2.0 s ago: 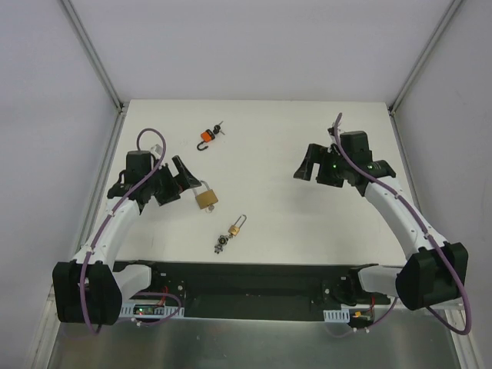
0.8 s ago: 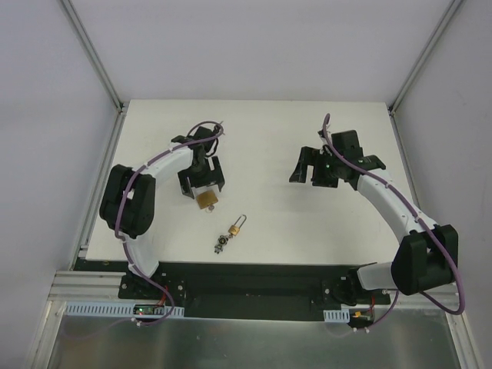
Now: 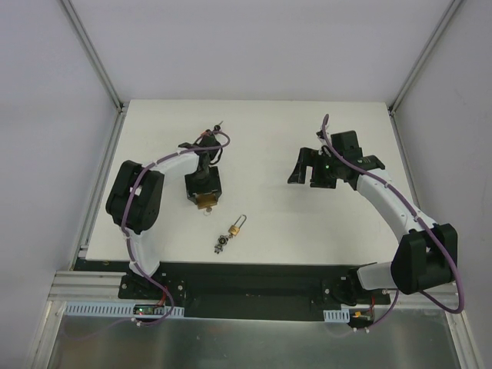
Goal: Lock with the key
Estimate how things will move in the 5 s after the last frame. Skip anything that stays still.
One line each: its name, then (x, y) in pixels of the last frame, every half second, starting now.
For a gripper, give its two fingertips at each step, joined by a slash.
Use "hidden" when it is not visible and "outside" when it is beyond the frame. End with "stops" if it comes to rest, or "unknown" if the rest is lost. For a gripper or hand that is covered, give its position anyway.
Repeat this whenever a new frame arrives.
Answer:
large brass padlock: (205, 197) (213, 187) (223, 183) (231, 186) (231, 185) (250, 175) (258, 160) (263, 154) (261, 160) (254, 171) (256, 184)
small silver key with ring: (208, 211) (211, 201) (217, 200) (221, 204) (220, 204) (242, 193) (246, 175) (250, 167) (245, 174) (234, 183) (234, 192)
robot's left gripper: (200, 202)/(216, 200) (207, 186)/(224, 188) (218, 187)/(234, 194) (222, 189)/(237, 196) (220, 187)/(236, 194) (223, 163)/(248, 174) (238, 156)/(258, 169) (255, 156)/(263, 162) (256, 161)/(258, 163) (250, 170)/(252, 172) (253, 185)/(255, 187)
robot's right gripper: (289, 181)/(310, 184) (282, 176)/(300, 179) (250, 158)/(261, 161) (233, 173)/(242, 175) (234, 172)/(235, 172) (257, 165)/(257, 165) (270, 151)/(270, 151) (272, 144)/(272, 144) (273, 144)/(274, 150) (274, 148)/(282, 154) (263, 175)/(266, 174)

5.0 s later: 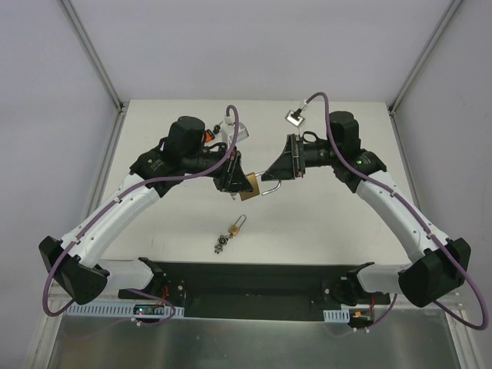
large brass padlock: (256, 185) (258, 180) (257, 160) (259, 151) (259, 151) (259, 152) (259, 153) (259, 156) (260, 156) (261, 158) (254, 159)
small silver key with ring: (234, 193) (235, 188) (231, 165) (230, 154) (230, 153) (231, 153) (232, 155) (232, 157) (234, 158) (235, 159) (232, 164)
robot's left gripper: (253, 185)/(255, 188) (254, 181)/(256, 186) (240, 147)/(252, 171) (239, 139)/(245, 165) (245, 140)/(247, 159) (251, 144)/(252, 154) (254, 141)/(254, 154) (256, 150)/(256, 161) (257, 155)/(257, 160) (257, 157)/(258, 161) (252, 164)/(254, 166)
robot's right gripper: (262, 177)/(264, 176) (261, 180)/(261, 180) (258, 157)/(258, 157) (264, 147)/(264, 147) (264, 147)/(264, 147) (264, 149)/(264, 149) (263, 151)/(263, 151) (264, 153)/(264, 153) (264, 152)/(264, 152) (265, 155)/(265, 155) (275, 155)/(288, 154)

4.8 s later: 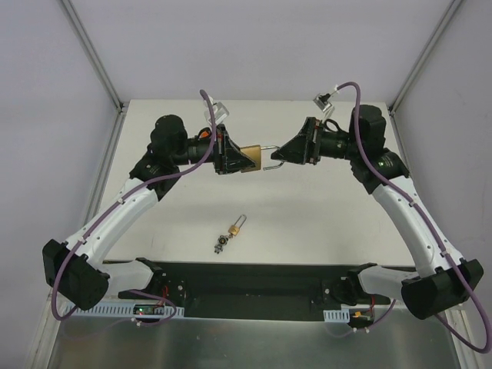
large brass padlock: (258, 158) (246, 163) stops
small silver key with ring: (235, 161) (225, 171) (225, 171) (226, 172) (227, 172) stops
robot's left gripper: (255, 159)/(256, 162) (242, 165)/(245, 166) (242, 166)/(244, 167) (244, 167)/(246, 168) (244, 166)/(247, 167) (246, 166)/(248, 166) (248, 164)/(250, 164) (249, 166)/(250, 166) (250, 163)/(251, 163) stops
robot's right gripper: (272, 155)/(280, 155) (277, 160)/(292, 159) (263, 157)/(274, 156) (261, 160)/(270, 157) (264, 157)/(265, 157) (266, 156)/(266, 156) (268, 155)/(268, 155) (267, 159)/(268, 159) (266, 158)/(266, 158) stops

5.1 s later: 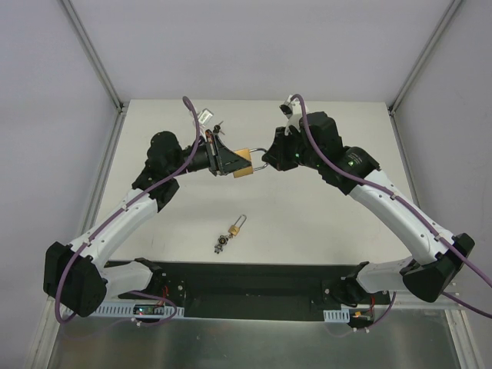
large brass padlock: (248, 161) (247, 163) (245, 168) (241, 164) (237, 155) (234, 150) (234, 156) (234, 156) (234, 155) (234, 153) (241, 162)
small silver key with ring: (229, 169) (227, 171) (225, 176) (222, 173) (220, 167) (218, 162) (218, 167) (218, 166) (218, 166) (218, 165) (227, 180)
robot's left gripper: (250, 161)/(252, 161) (251, 161)/(253, 162) (252, 167)/(253, 169) (248, 163)/(250, 164) (241, 151)/(243, 152) (239, 142)/(241, 144) (239, 155)/(242, 156) (241, 161)/(244, 162) (241, 152)/(244, 152) (240, 150)/(242, 151) (249, 161)/(252, 162)
robot's right gripper: (262, 158)/(263, 158) (260, 159)/(260, 159) (257, 165)/(257, 165) (251, 160)/(251, 159) (243, 146)/(244, 145) (240, 136)/(240, 136) (241, 152)/(241, 152) (241, 159)/(242, 159) (238, 148)/(238, 148) (239, 146)/(240, 146) (240, 144)/(248, 142)

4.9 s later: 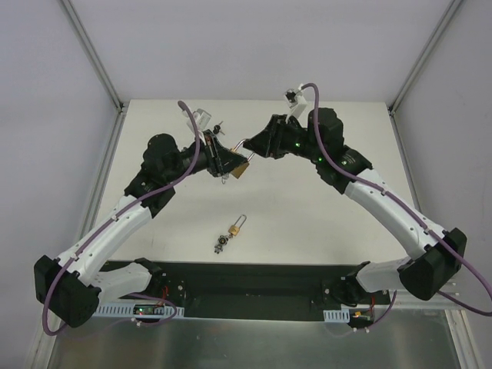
large brass padlock: (241, 161) (240, 164) (242, 166) (247, 168) (251, 170) (252, 171) (254, 170) (258, 167) stops
small silver key with ring: (225, 178) (234, 183) (240, 187) (245, 189) (248, 192) (248, 195) (251, 193) (255, 190) stops
robot's left gripper: (245, 156)/(248, 157) (244, 163)/(247, 164) (249, 162)/(251, 164) (255, 166)/(256, 169) (259, 168)/(259, 171) (259, 169)/(259, 171) (253, 162)/(255, 178) (255, 163)/(257, 177) (262, 169)/(261, 170) stops
robot's right gripper: (242, 145)/(248, 144) (253, 147)/(262, 140) (255, 153)/(260, 144) (253, 157)/(257, 148) (240, 160)/(241, 157) (241, 155)/(241, 154) (244, 155)/(244, 155) (247, 150)/(247, 150) (248, 149)/(248, 148) (246, 151)/(248, 148) (246, 154)/(246, 153)

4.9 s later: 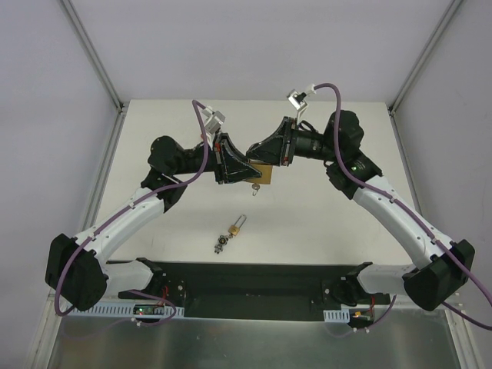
large brass padlock: (259, 167) (262, 163) (265, 160) (270, 147) (270, 145) (270, 145) (269, 145) (269, 146) (269, 145) (271, 141) (272, 138)
small silver key with ring: (255, 189) (258, 186) (261, 183) (263, 171) (262, 168) (263, 168) (263, 169) (264, 171) (264, 176) (263, 185) (262, 192)
robot's left gripper: (262, 169)/(262, 171) (260, 163)/(260, 170) (237, 159)/(243, 171) (247, 167)/(249, 175) (262, 161)/(261, 169) (268, 165)/(267, 168) (269, 166)/(268, 166) (270, 170)/(270, 170) (269, 176)/(269, 177) (267, 192)/(267, 192) (264, 193)/(265, 194)
robot's right gripper: (246, 154)/(247, 153) (247, 155)/(247, 154) (255, 146)/(255, 145) (264, 126)/(264, 126) (263, 126)/(263, 126) (263, 126)/(263, 126) (262, 126)/(263, 126) (261, 128)/(262, 127) (261, 126)/(262, 126) (265, 118)/(265, 118) (266, 128)/(266, 128)

